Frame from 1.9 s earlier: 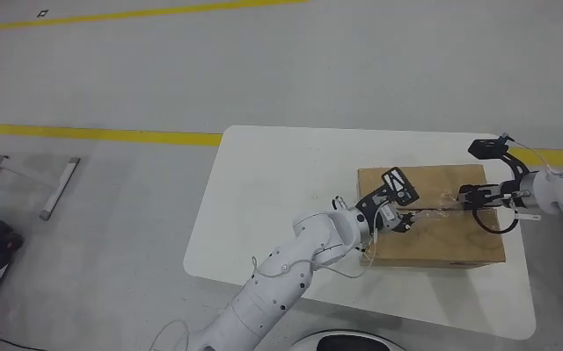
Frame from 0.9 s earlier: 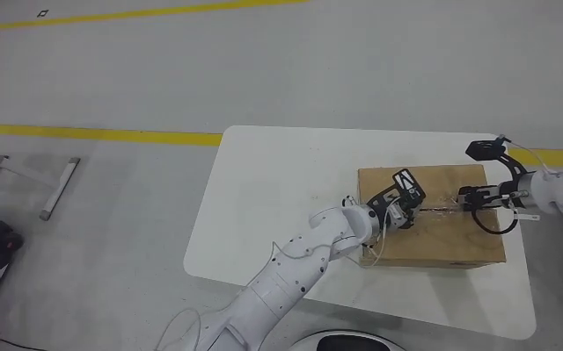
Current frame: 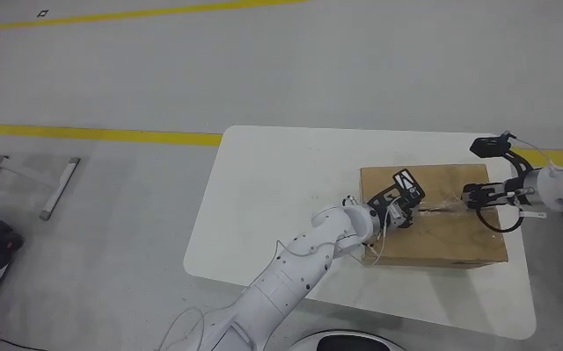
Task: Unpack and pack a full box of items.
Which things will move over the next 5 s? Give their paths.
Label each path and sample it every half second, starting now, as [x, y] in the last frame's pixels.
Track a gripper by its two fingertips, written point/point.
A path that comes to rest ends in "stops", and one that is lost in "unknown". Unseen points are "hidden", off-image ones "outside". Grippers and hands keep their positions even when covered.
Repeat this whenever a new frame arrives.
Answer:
right gripper: [461, 196]/[464, 203] [465, 197]/[469, 204] [473, 199]/[477, 204] [481, 200]/[486, 205] [491, 192]/[506, 199] [486, 186]/[502, 197] [477, 181]/[491, 196] [468, 175]/[480, 196] [476, 187]/[484, 201] [483, 198]/[488, 207] [485, 203]/[488, 209]

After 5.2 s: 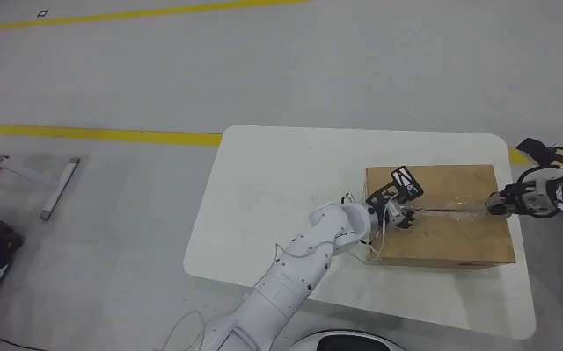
left gripper: [423, 208]/[425, 211] [444, 220]/[446, 224] [449, 204]/[450, 207] [452, 207]/[454, 211] [454, 210]/[456, 214] [452, 209]/[454, 213] [450, 208]/[451, 212] [463, 212]/[465, 216] [461, 201]/[463, 204] [413, 203]/[414, 205] [378, 196]/[380, 198]
right gripper: [485, 203]/[487, 209] [489, 202]/[492, 209] [490, 202]/[493, 209] [490, 202]/[492, 209] [491, 200]/[494, 207] [498, 189]/[503, 200] [505, 178]/[513, 193] [505, 174]/[510, 184] [494, 179]/[496, 183] [486, 183]/[489, 187] [470, 197]/[472, 201]

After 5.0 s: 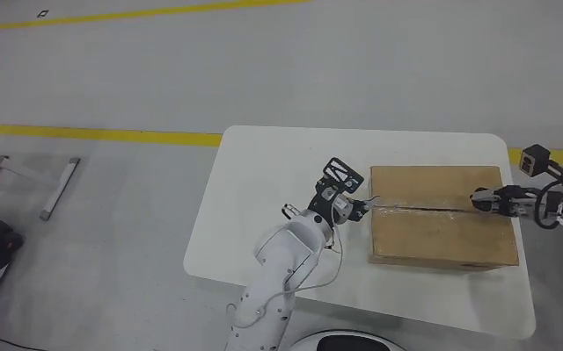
brown cardboard box: [442, 217] [442, 217] [442, 217] [442, 217] [442, 217] [442, 217] [408, 218] [384, 216] stops
left gripper: [378, 196]/[380, 198] [378, 196]/[380, 198] [378, 196]/[380, 198] [378, 196]/[380, 198] [378, 196]/[380, 198] [378, 196]/[380, 198] [378, 196]/[380, 198] [377, 195]/[379, 198] [365, 190]/[367, 193] [321, 182]/[327, 184] [275, 182]/[300, 188]
right gripper: [470, 197]/[472, 201] [464, 200]/[466, 204] [457, 204]/[460, 208] [451, 207]/[454, 211] [479, 192]/[481, 197] [520, 200]/[521, 205] [467, 210]/[467, 215] [448, 194]/[449, 199] [470, 169]/[470, 175] [500, 150]/[498, 157] [517, 162]/[514, 169]

